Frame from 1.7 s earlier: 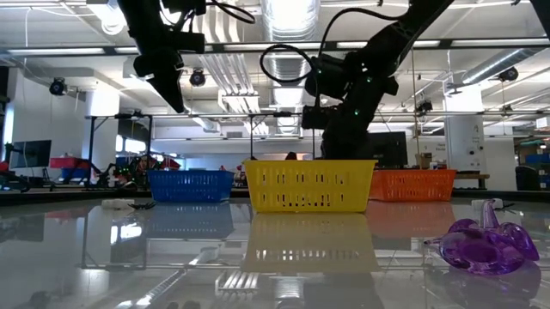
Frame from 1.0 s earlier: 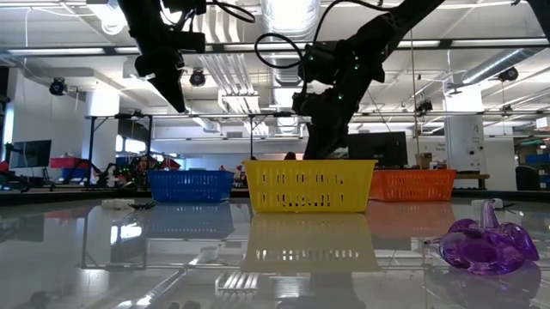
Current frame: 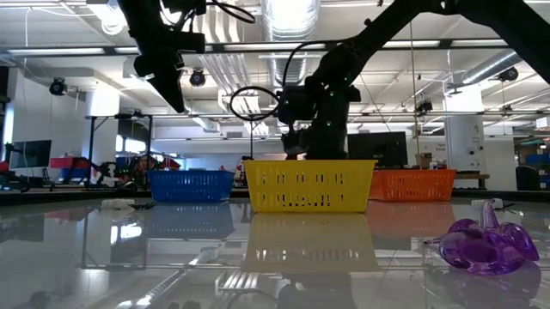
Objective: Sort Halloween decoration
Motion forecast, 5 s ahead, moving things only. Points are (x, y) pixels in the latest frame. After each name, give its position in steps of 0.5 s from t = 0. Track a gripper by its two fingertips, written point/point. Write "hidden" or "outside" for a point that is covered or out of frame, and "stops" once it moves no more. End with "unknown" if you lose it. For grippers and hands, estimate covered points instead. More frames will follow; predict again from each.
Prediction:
small purple trinket: hidden hidden hidden hidden (248, 139) (235, 129) (224, 160) (221, 159) hidden hidden hidden
robot's left gripper: (181, 110)/(181, 111) (181, 110)/(181, 111) (182, 109)/(181, 111) (180, 110)/(179, 112) (164, 105)/(164, 108) (155, 87)/(156, 89) (156, 87)/(156, 89) (156, 87)/(157, 89) (156, 87)/(157, 90) (156, 91)/(157, 91) (150, 105)/(145, 101)
robot's right gripper: (317, 205)/(320, 207) (314, 206)/(316, 207) (312, 193)/(312, 193) (277, 159)/(277, 159) (247, 136)/(247, 136) (234, 126)/(234, 126) (222, 154)/(222, 155) (219, 151)/(219, 151) (218, 140)/(222, 143) (258, 106)/(261, 109) (294, 89)/(297, 93)

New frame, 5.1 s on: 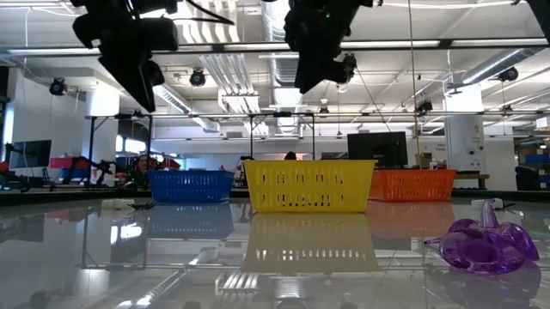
black toy spider: (142, 206) (142, 206) (142, 206) (142, 206) (141, 206) (141, 205) (152, 189) (186, 156) (227, 126) hidden hidden
robot's left gripper: (151, 111)/(146, 105) (140, 160)/(133, 156) (143, 186)/(136, 182) (145, 211)/(138, 208) (140, 215)/(139, 215) (142, 199)/(142, 199) (147, 189)/(147, 189) (193, 148)/(193, 148) (234, 113)/(234, 113) (248, 129)/(248, 129) (265, 143)/(265, 143)
robot's right gripper: (297, 87)/(301, 92) (302, 73)/(306, 80) (303, 63)/(307, 71) (303, 62)/(307, 70) (304, 59)/(308, 67) (309, 57)/(313, 65) (313, 52)/(317, 60) (313, 52)/(317, 60) (330, 53)/(333, 61) (353, 32)/(357, 38) (356, 25)/(360, 32)

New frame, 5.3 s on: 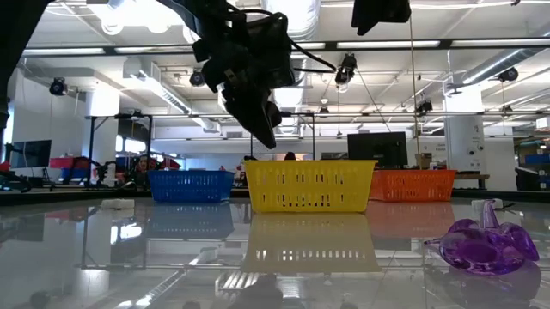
robot's left gripper: (270, 145)/(270, 144) (253, 133)/(249, 129) (234, 97)/(229, 92) (201, 80)/(197, 76) (193, 52)/(188, 48) (188, 48)/(185, 43) (186, 48)/(184, 44) (187, 51)/(184, 47) (187, 51)/(185, 47) (186, 52)/(184, 48) (182, 53)/(180, 49)
robot's right gripper: (355, 28)/(359, 35) (393, 36)/(395, 42) (429, 76)/(429, 80) (418, 118)/(419, 119) (350, 141)/(356, 143) (318, 168)/(324, 168) (309, 190)/(315, 190) (309, 200)/(314, 201) (313, 200)/(314, 200) (322, 166)/(322, 166) (356, 136)/(356, 136)

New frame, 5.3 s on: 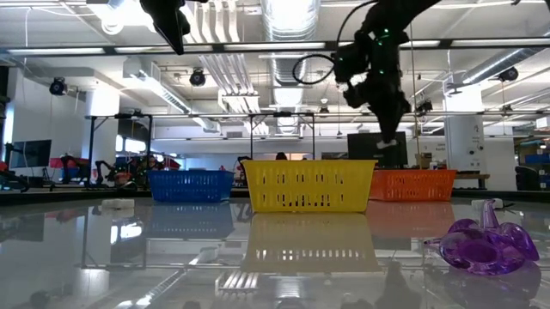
small white toy bone: (387, 143) (407, 162) hidden hidden hidden hidden hidden hidden hidden hidden hidden
robot's left gripper: (179, 53)/(177, 49) (180, 53)/(178, 49) (175, 54)/(173, 50) (150, 59)/(148, 54) (99, 99)/(92, 92) (62, 127)/(53, 117) (33, 138)/(16, 124) outside outside outside outside
robot's right gripper: (389, 143)/(389, 143) (409, 166)/(409, 166) (406, 163)/(406, 163) (369, 130)/(369, 130) (357, 108)/(357, 108) (353, 94)/(353, 95) (356, 79)/(357, 80) (359, 60)/(359, 61) (360, 54)/(361, 54) (362, 50)/(362, 50) (364, 47)/(364, 48)

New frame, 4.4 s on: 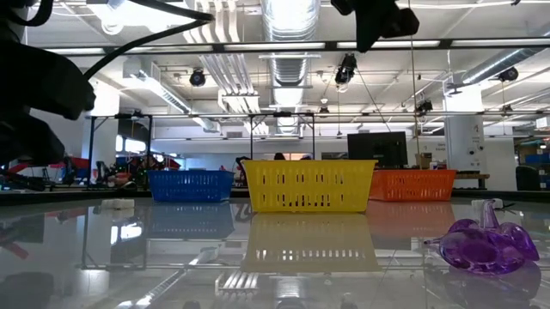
black toy spider: hidden hidden hidden hidden hidden (113, 140) (203, 121) (248, 114) (279, 116) (282, 149) hidden
robot's left gripper: outside outside outside outside outside (127, 136)/(127, 136) (210, 117)/(210, 117) (248, 99)/(248, 99) (280, 109)/(280, 109) (285, 146)/(285, 146) (273, 175)/(273, 175)

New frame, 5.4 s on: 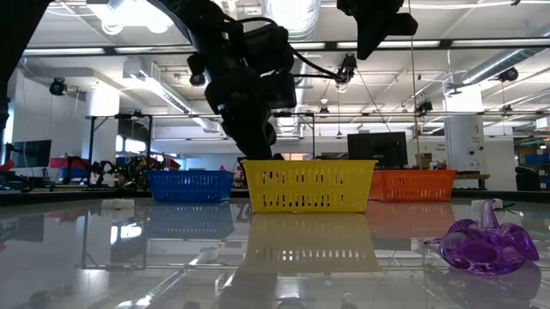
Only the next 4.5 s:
robot's left gripper: (271, 174)/(269, 170) (240, 128)/(235, 124) (193, 54)/(189, 46) (180, 29)/(177, 21) (184, 49)/(181, 42) (183, 46)/(180, 39) (182, 44)/(179, 38) (182, 45)/(178, 38) (181, 45)/(178, 39) (174, 48)/(170, 42)
robot's right gripper: (361, 59)/(361, 59) (396, 57)/(397, 57) (393, 62)/(393, 63) (389, 65)/(389, 65) (386, 66)/(387, 66) (383, 67)/(384, 67) (373, 66)/(380, 70) (335, 57)/(344, 63) (364, 79)/(369, 81) (420, 137)/(419, 135)

